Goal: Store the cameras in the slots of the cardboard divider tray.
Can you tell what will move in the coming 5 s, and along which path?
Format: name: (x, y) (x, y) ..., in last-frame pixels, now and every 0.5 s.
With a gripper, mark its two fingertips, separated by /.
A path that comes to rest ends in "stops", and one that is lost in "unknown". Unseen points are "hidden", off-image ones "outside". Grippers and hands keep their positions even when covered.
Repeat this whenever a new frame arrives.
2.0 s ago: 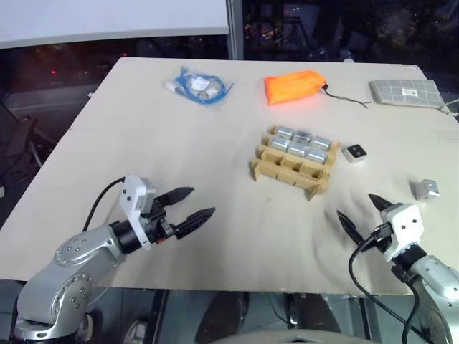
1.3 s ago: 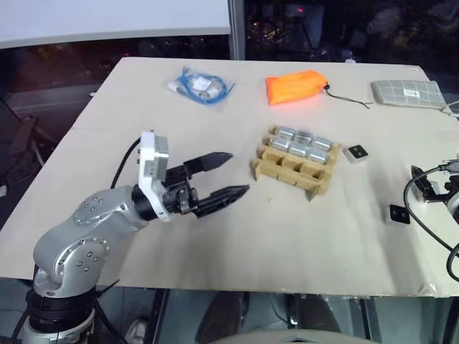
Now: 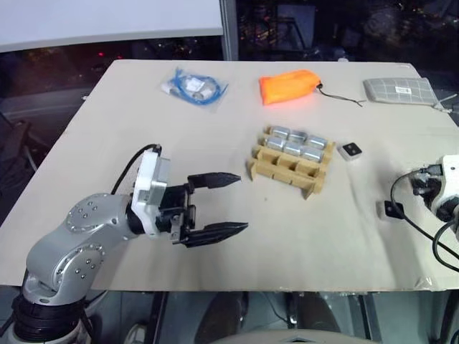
small silver cube camera: (420, 180) (298, 146) (267, 146) (267, 152) (266, 157) stops
left gripper: (241, 178)/(249, 224) (194, 156)/(212, 183) (178, 155)/(200, 176) (179, 156)/(202, 178) (181, 157)/(204, 179) (182, 161)/(204, 183) (180, 167)/(204, 189) (180, 169)/(204, 192) (181, 168)/(204, 191) (184, 177)/(205, 204) (192, 180)/(212, 211)
right gripper: (412, 181)/(427, 174) (292, 153)/(303, 141) (266, 153)/(277, 137) (269, 158)/(281, 136) (273, 164)/(285, 135) (273, 168)/(285, 139) (269, 168)/(281, 144) (268, 166)/(278, 147) (268, 163)/(273, 150) (264, 157)/(272, 136) (286, 149)/(302, 128)

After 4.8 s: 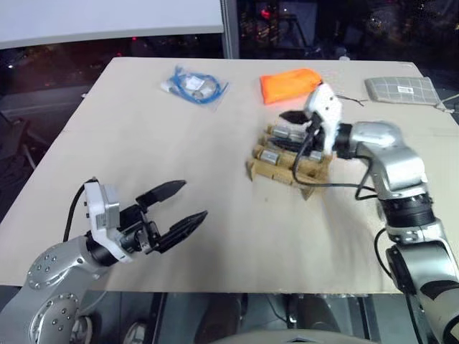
small silver cube camera: hidden hidden (392, 211) (391, 208) (390, 204) (372, 184) (340, 171) (309, 158) (287, 147) (286, 155) (285, 158)
left gripper: (186, 181)/(208, 211) (201, 179)/(219, 211) (215, 176)/(230, 210) (225, 174)/(238, 208) (231, 174)/(243, 208) (240, 165)/(253, 191) (260, 159)/(271, 176) (281, 153)/(288, 162) (283, 144)/(288, 151) (287, 148)/(291, 160) (289, 150)/(292, 164)
right gripper: (268, 140)/(279, 115) (313, 163)/(335, 146) (357, 186)/(392, 176) (368, 198)/(400, 194) (373, 201)/(398, 194) (361, 191)/(381, 181) (329, 187)/(352, 164) (298, 182)/(324, 147) (304, 184)/(337, 153) (322, 193)/(360, 164) (328, 199)/(367, 172)

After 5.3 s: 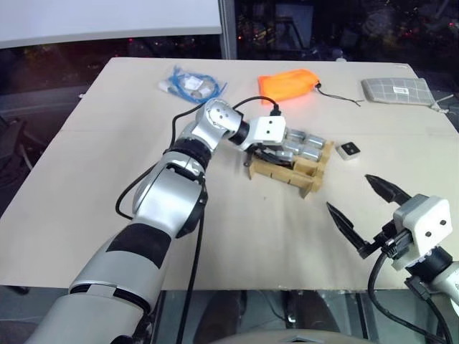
small silver cube camera: (349, 151) (349, 151) (349, 151) (349, 150) (348, 150) (348, 150) (350, 148) (329, 148) (289, 153) (292, 151) (299, 152)
left gripper: (288, 151)/(291, 164) (288, 150)/(291, 165) (283, 147)/(278, 167) (276, 145)/(279, 173) (261, 149)/(274, 179) (233, 170)/(252, 197) (235, 163)/(254, 196) (261, 145)/(276, 166) (290, 135)/(297, 136) (294, 138)/(300, 142) (300, 142)/(304, 151)
right gripper: (326, 202)/(365, 175) (344, 196)/(377, 171) (362, 195)/(387, 163) (356, 176)/(382, 153) (346, 156)/(373, 143) (332, 153)/(356, 137) (340, 154)/(357, 141) (320, 157)/(336, 139) (279, 164)/(294, 136) (285, 167)/(307, 142) (312, 189)/(339, 162)

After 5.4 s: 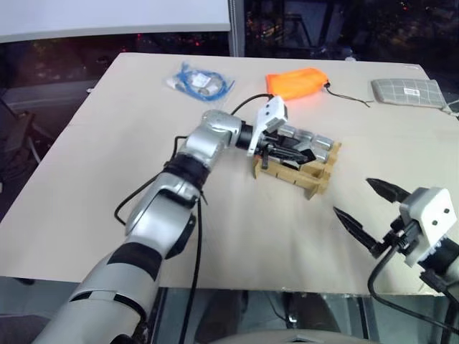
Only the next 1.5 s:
small silver cube camera: (305, 153) (309, 161) (310, 167) (309, 170)
left gripper: (306, 145)/(308, 158) (311, 152)/(315, 167) (319, 140)/(323, 159) (326, 116)/(329, 143)
right gripper: (334, 207)/(366, 179) (348, 214)/(387, 188) (348, 214)/(389, 188) (344, 208)/(384, 182)

